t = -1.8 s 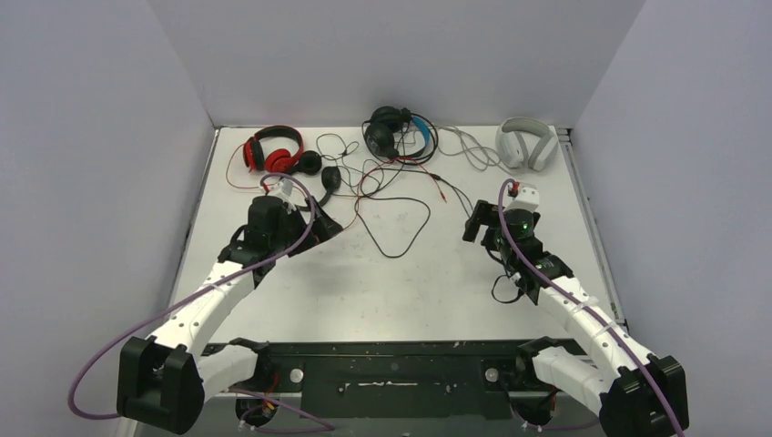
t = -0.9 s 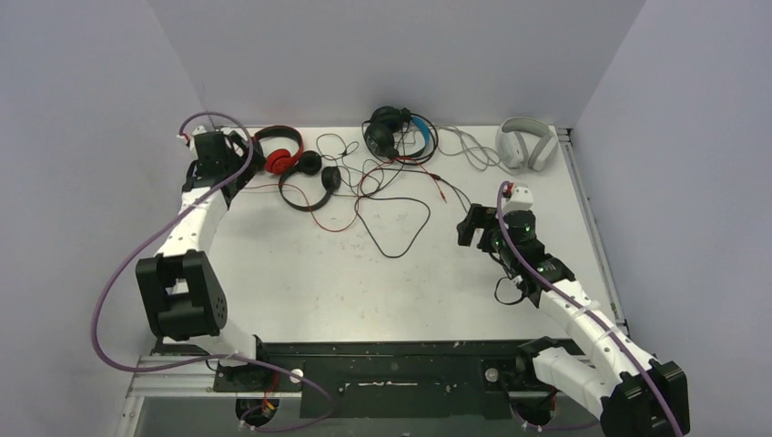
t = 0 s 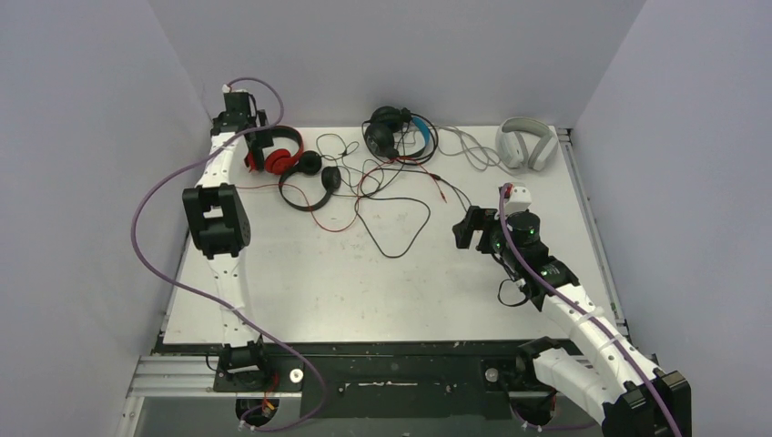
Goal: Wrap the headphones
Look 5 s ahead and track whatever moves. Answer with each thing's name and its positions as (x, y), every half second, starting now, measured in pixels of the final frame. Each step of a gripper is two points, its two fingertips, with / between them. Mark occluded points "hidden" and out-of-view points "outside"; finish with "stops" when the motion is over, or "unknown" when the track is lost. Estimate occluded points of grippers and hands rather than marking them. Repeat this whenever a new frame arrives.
red headphones with red cable: (274, 150) (275, 153) (237, 114) (299, 139) (384, 244) (412, 280) (413, 281) (412, 278) (413, 275) (406, 268) (384, 254)
robot's left gripper: (236, 152)/(264, 147) (247, 167)/(259, 165) (204, 146)/(219, 142) (266, 141)/(282, 138) (356, 252)/(369, 258) (384, 253)/(400, 276) (356, 223)/(388, 242) (344, 270)/(362, 266) (381, 314)/(401, 303) (381, 281)/(398, 270) (339, 237)/(357, 227)
robot's right gripper: (454, 228)/(489, 228) (454, 226)/(488, 226) (451, 225)/(485, 224) (450, 213)/(485, 211) (452, 221)/(487, 220) (441, 238)/(474, 234) (440, 244)/(472, 240) (435, 245)/(466, 241) (425, 263)/(456, 259) (418, 275)/(446, 270) (399, 278)/(428, 271)

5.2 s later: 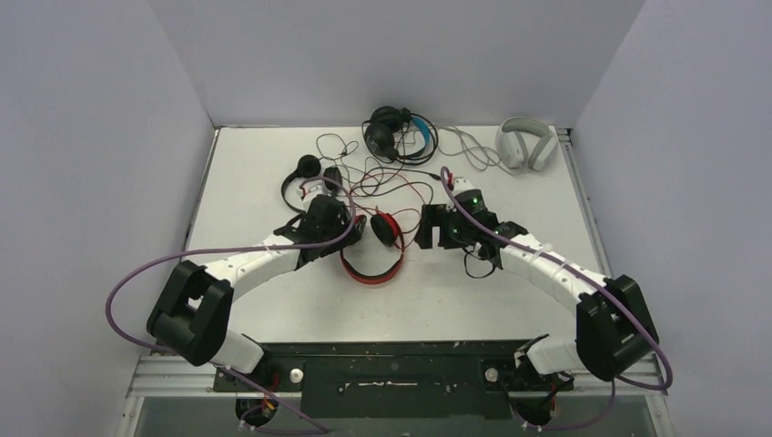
red headphones with red cable: (373, 247) (385, 251) (385, 250) (373, 247) (377, 247) (381, 246) (372, 238) (364, 230) (367, 227) (373, 235) (372, 235)
robot's left gripper: (339, 245)/(360, 235) (344, 290)/(365, 278) (346, 269)/(358, 261) (356, 236)/(370, 236) (334, 223)/(367, 218) (340, 266)/(366, 257) (346, 257)/(351, 255) (320, 231)/(323, 230) (324, 215)/(327, 216) (332, 221)/(335, 221) (332, 220)/(343, 223)
robot's right gripper: (415, 240)/(446, 237) (401, 235)/(428, 227) (402, 244)/(413, 239) (371, 288)/(402, 277) (372, 282)/(404, 271) (389, 262)/(424, 254) (401, 260)/(437, 253) (415, 242)/(452, 234) (387, 224)/(420, 203) (393, 226)/(413, 212) (395, 224)/(407, 216)

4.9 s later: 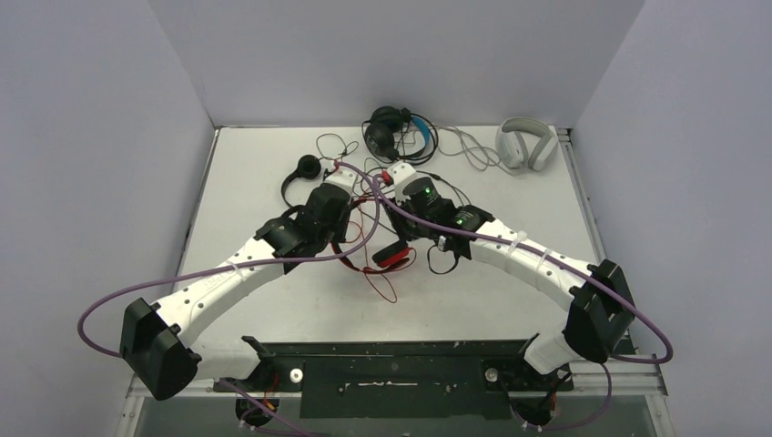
red headphones with red cable: (373, 235) (372, 235) (369, 240) (348, 202) (359, 171) (368, 168) (356, 181) (340, 199) (350, 213) (366, 228) (356, 225)
robot's left gripper: (332, 221)/(342, 223) (330, 224)/(343, 228) (326, 230)/(329, 231) (298, 203)/(302, 203) (320, 173)/(324, 172) (334, 175)/(338, 174) (314, 176)/(318, 175) (288, 191)/(292, 192) (308, 199)/(312, 200) (333, 213)/(336, 215) (318, 213)/(321, 215)
robot's right gripper: (395, 225)/(407, 216) (395, 226)/(407, 218) (388, 230)/(418, 212) (414, 245)/(447, 228) (390, 264)/(413, 233) (344, 252)/(360, 218) (343, 255)/(344, 252) (389, 188)/(391, 186) (383, 209)/(384, 207) (407, 176)/(409, 174) (411, 179)/(412, 178)

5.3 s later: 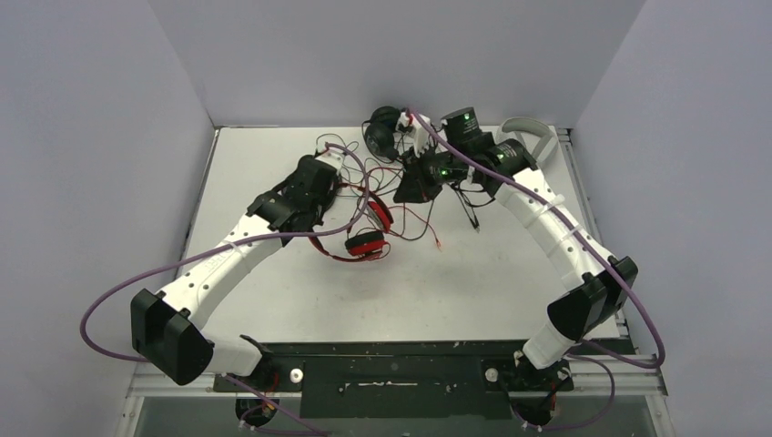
red headphones with red cable: (351, 223) (353, 221) (368, 240) (384, 239) (390, 201) (379, 160) (358, 145) (348, 173) (351, 210) (365, 236) (382, 238)
robot's left gripper: (307, 207)/(311, 208) (311, 205)/(315, 207) (332, 223)/(336, 224) (354, 225)/(357, 227) (364, 187)/(368, 188) (345, 158)/(349, 158) (317, 147)/(322, 147) (296, 166)/(301, 166) (303, 185)/(307, 187) (333, 215)/(336, 218) (350, 223)/(353, 225)
robot's right gripper: (394, 200)/(395, 198) (417, 220)/(419, 218) (420, 170)/(422, 168) (423, 173)/(425, 172) (395, 228)/(396, 227) (375, 252)/(376, 249) (358, 283)/(356, 279) (347, 243)/(346, 239) (384, 183)/(384, 182) (390, 195)/(392, 194) (405, 209)/(407, 206)

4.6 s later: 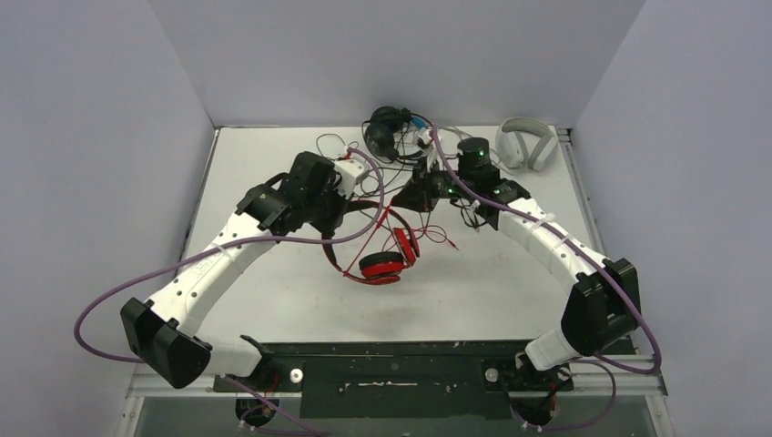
red headphones with red cable: (370, 243) (386, 237) (398, 213) (395, 172) (367, 147) (349, 185) (350, 217) (360, 245) (379, 236) (400, 215) (389, 190)
robot's left gripper: (338, 221)/(342, 223) (356, 221)/(359, 223) (367, 211)/(371, 212) (369, 178)/(373, 178) (328, 150)/(332, 149) (294, 171)/(299, 171) (302, 189)/(306, 192) (330, 217)/(333, 221) (347, 218)/(350, 220) (367, 199)/(371, 200) (360, 161)/(364, 161)
robot's right gripper: (392, 201)/(394, 199) (403, 210)/(406, 206) (396, 204)/(399, 195) (367, 231)/(367, 227) (344, 279)/(343, 276) (341, 246)/(341, 244) (381, 224)/(382, 222) (399, 204)/(401, 201) (407, 215)/(411, 211) (393, 202)/(395, 197) (377, 232)/(377, 231)

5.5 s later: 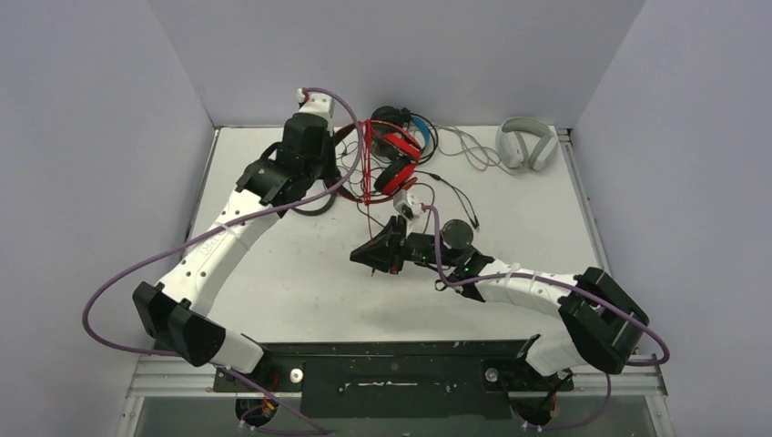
red headphones with red cable: (375, 162) (367, 217) (371, 245) (381, 253) (387, 252) (389, 249) (358, 233) (296, 219) (255, 221) (245, 233) (238, 241)
robot's left gripper: (329, 159)/(333, 159) (328, 200)/(332, 202) (336, 230)/(339, 232) (347, 243)/(350, 244) (352, 245)/(355, 247) (354, 242)/(358, 243) (341, 237)/(344, 238) (270, 240)/(273, 238) (231, 266)/(232, 263) (227, 281)/(229, 275) (205, 282)/(217, 252)
robot's right gripper: (351, 254)/(351, 253) (357, 244)/(359, 242) (374, 237)/(376, 236) (378, 237)/(380, 236) (381, 232)/(383, 230) (385, 226)/(395, 219) (418, 202)/(438, 193) (435, 203)/(462, 197) (443, 211)/(472, 205) stops

